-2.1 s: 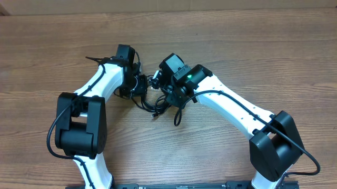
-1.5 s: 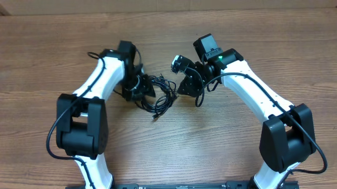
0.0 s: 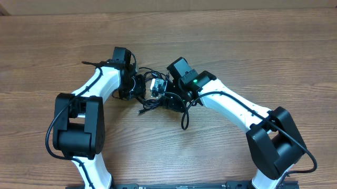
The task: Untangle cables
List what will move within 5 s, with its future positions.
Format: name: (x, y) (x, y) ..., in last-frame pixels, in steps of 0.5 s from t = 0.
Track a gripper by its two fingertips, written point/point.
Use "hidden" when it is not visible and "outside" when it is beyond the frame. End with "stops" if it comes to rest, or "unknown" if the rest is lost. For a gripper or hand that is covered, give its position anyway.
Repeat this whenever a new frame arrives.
long coiled black cable: (153, 92) (153, 92) (153, 92) (153, 91) (153, 91) (153, 93) (153, 93) (155, 93) (157, 94) (159, 96) (161, 98)
short thin black cable: (156, 93) (156, 93) (156, 93) (156, 92) (156, 92) (158, 94) (159, 94) (160, 94) (162, 95) (164, 97) (166, 99)
robot's left gripper: (141, 94)/(145, 93) (141, 94)/(145, 93) (142, 95)/(145, 94) (142, 95)/(146, 94) (143, 95)/(147, 94) (144, 95)/(146, 94) (142, 95)/(144, 94) (143, 97)/(151, 95) (139, 89)/(151, 88) (150, 105)/(166, 105) (147, 116)/(163, 114)
robot's right gripper: (165, 107)/(167, 99) (165, 106)/(166, 100) (164, 105)/(165, 100) (161, 107)/(162, 104) (166, 108)/(166, 108) (178, 100)/(178, 100) (192, 100)/(197, 91) (180, 105)/(186, 97) (192, 89)/(207, 84) (193, 86)/(210, 84) (194, 87)/(210, 85)

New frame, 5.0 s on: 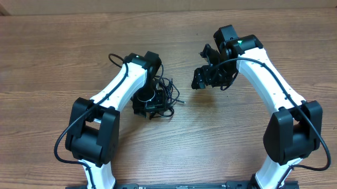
long coiled black cable: (161, 98) (164, 103) (169, 95) (169, 85) (165, 88) (165, 88) (165, 88) (167, 88) (171, 88) stops
short thin black cable: (166, 99) (171, 105) (176, 98) (176, 88) (172, 90) (172, 90) (172, 90) (173, 91) (177, 91) stops
robot's left gripper: (147, 116)/(163, 114) (154, 130)/(155, 130) (168, 94)/(168, 94) (163, 84)/(164, 84) (141, 93)/(158, 93) (139, 89)/(151, 88) (145, 95)/(155, 95) (153, 95)/(160, 95) (164, 98)/(166, 98) (165, 94)/(169, 95) (159, 88)/(166, 89)
robot's right gripper: (194, 87)/(210, 85) (194, 88)/(211, 86) (188, 88)/(205, 87) (182, 84)/(197, 84) (179, 85)/(194, 84) (169, 91)/(172, 90) (162, 90)/(165, 88) (163, 94)/(172, 91) (175, 96)/(184, 95) (175, 93)/(182, 92) (173, 95)/(180, 94)

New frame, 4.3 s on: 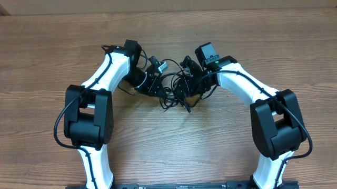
robot's left gripper: (166, 95)/(166, 95) (158, 95)/(168, 96) (165, 91)/(167, 91) (168, 82)/(171, 83) (164, 90)/(168, 91) (165, 90)/(167, 90) (164, 89)/(165, 89) stops
robot's right gripper: (175, 94)/(183, 92) (175, 93)/(181, 92) (173, 101)/(177, 102) (178, 105)/(178, 106) (180, 104)/(184, 106) (184, 101)/(189, 102) (183, 100)/(189, 101) (183, 98)/(190, 99) (189, 99)/(196, 101) (185, 100)/(193, 102) (196, 106)/(203, 107)

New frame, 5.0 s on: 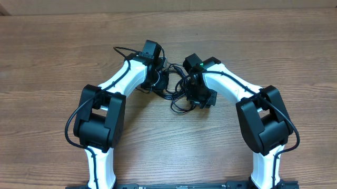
long coiled black cable: (172, 85) (174, 85) (174, 86) (169, 85) (164, 85) (163, 85) (163, 85) (164, 85) (160, 83) stops
short thin black cable: (183, 93) (193, 94) (191, 98) (188, 98) (183, 98) (182, 98) (181, 97) (180, 91) (173, 87) (172, 85) (172, 82)
robot's left gripper: (163, 87)/(164, 87) (163, 87)/(164, 87) (163, 87)/(164, 87) (163, 87)/(164, 87) (154, 85)/(155, 85) (154, 85)/(155, 85) (154, 85)/(155, 85) (153, 89)/(156, 88) (146, 84)/(152, 80) (149, 97)/(161, 87) (158, 92)/(158, 92)
robot's right gripper: (196, 106)/(203, 107) (224, 112)/(232, 113) (233, 119)/(250, 121) (191, 90)/(204, 90) (168, 96)/(178, 97) (165, 94)/(171, 95) (169, 101)/(171, 101) (170, 88)/(170, 88) (167, 82)/(167, 82) (166, 79)/(166, 79) (164, 76)/(164, 76)

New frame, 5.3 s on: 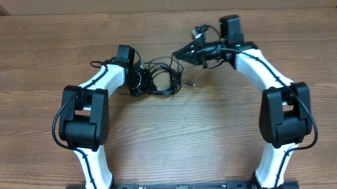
short thin black cable: (173, 74) (192, 66) (184, 80) (183, 82) (183, 82) (183, 82) (183, 82) (183, 83) (183, 79) (183, 75) (206, 69)
robot's left gripper: (155, 89)/(155, 89) (153, 88)/(153, 88) (151, 89)/(155, 85) (149, 90)/(159, 85) (143, 82)/(150, 78) (137, 85)/(147, 79) (136, 85)/(147, 80) (140, 85)/(151, 80) (147, 86)/(158, 83) (148, 84)/(154, 82) (150, 83)/(151, 83)
robot's right gripper: (177, 56)/(177, 56) (220, 41)/(220, 41) (222, 53)/(222, 53) (190, 76)/(195, 78) (172, 88)/(180, 89) (168, 77)/(174, 78) (182, 87)/(190, 89) (188, 92)/(194, 93) (190, 94)/(190, 94) (196, 73)/(196, 73) (236, 48)/(236, 48)

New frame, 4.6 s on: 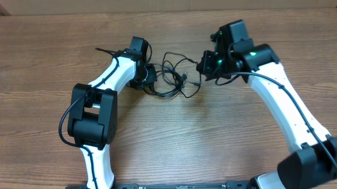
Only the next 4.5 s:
short thin black cable: (183, 74) (212, 68) (246, 49) (262, 55) (254, 116) (254, 116) (254, 116) (254, 116) (253, 118) (252, 120)
robot's right gripper: (199, 69)/(199, 69) (247, 48)/(247, 48) (283, 25)/(283, 25) (294, 32)/(294, 32) (300, 56)/(300, 56) (256, 71)/(267, 78) (235, 99)/(245, 105) (224, 98)/(232, 99) (228, 107)/(228, 107) (230, 108)/(235, 110)

